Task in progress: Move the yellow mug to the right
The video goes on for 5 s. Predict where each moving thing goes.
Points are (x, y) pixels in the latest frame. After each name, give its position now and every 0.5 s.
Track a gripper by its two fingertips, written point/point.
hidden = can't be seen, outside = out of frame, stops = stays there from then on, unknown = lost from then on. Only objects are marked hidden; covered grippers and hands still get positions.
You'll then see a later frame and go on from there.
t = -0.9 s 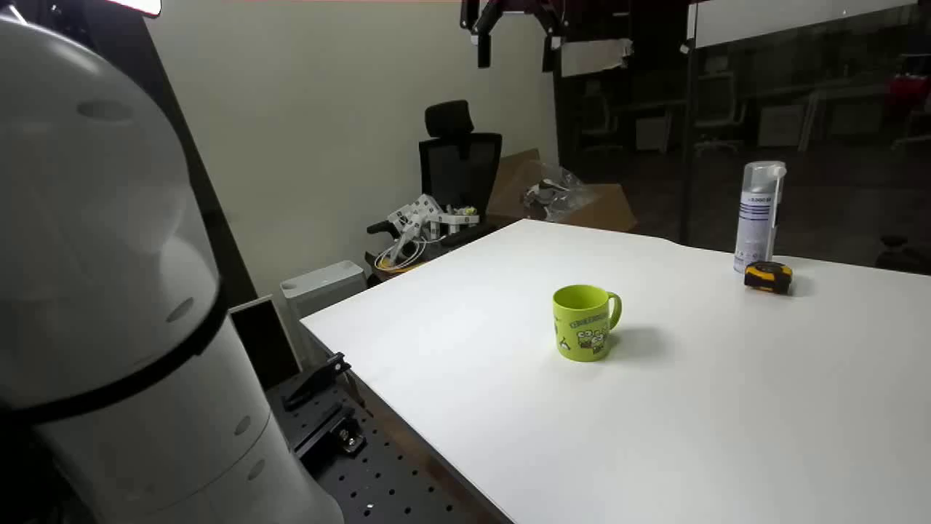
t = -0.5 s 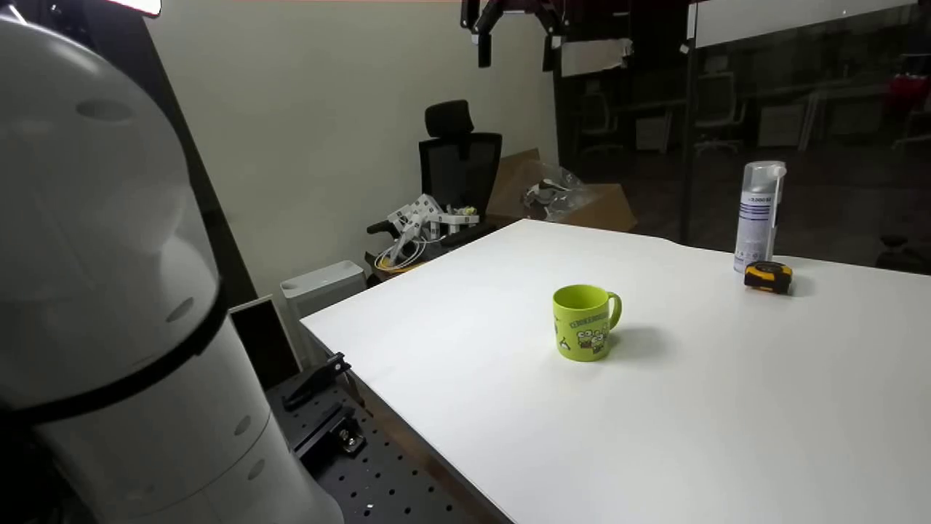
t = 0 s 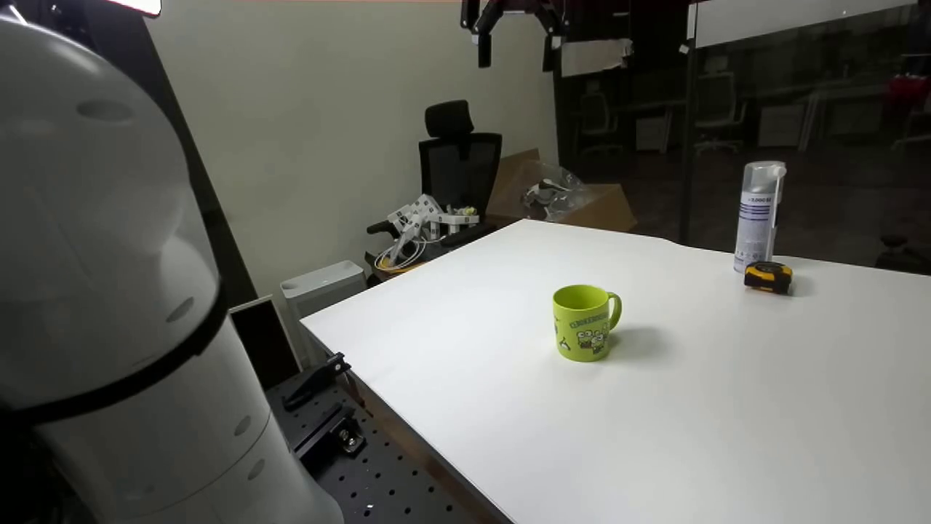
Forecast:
black robot gripper: (484, 65)/(548, 70) (535, 78)/(602, 64) (557, 127)/(623, 118) (576, 178)/(643, 177) (587, 244)/(650, 251) (588, 277)/(647, 287) (587, 297)/(639, 309) (587, 316)/(632, 329) (593, 317)/(622, 327) (599, 318)/(611, 325) (603, 317)/(611, 321)

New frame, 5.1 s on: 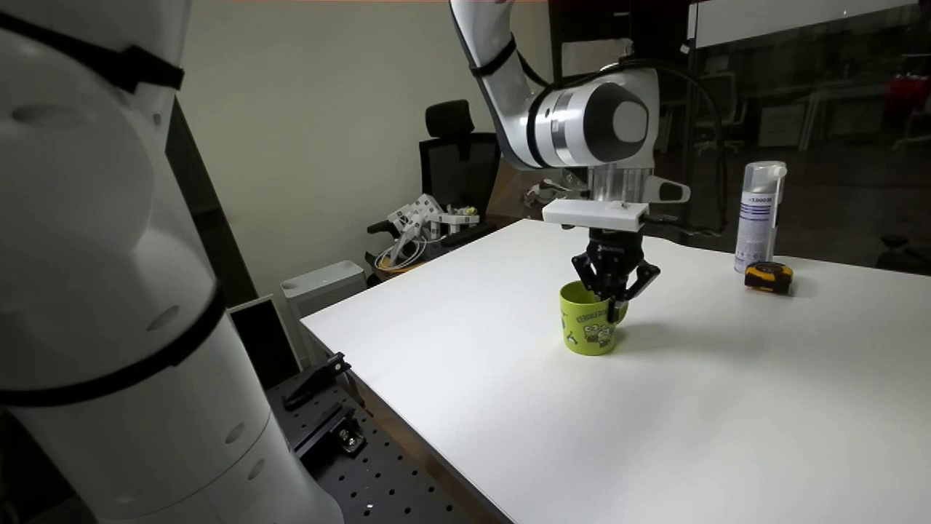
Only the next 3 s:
yellow-green mug: (591, 319) (654, 304) (727, 304) (742, 311) (756, 317) stops
black robot gripper: (604, 316)/(612, 320) (662, 303)/(671, 309) (735, 307)/(742, 313) (743, 313)/(748, 320) (752, 319)/(754, 327) (764, 303)/(757, 313) (777, 287)/(760, 299)

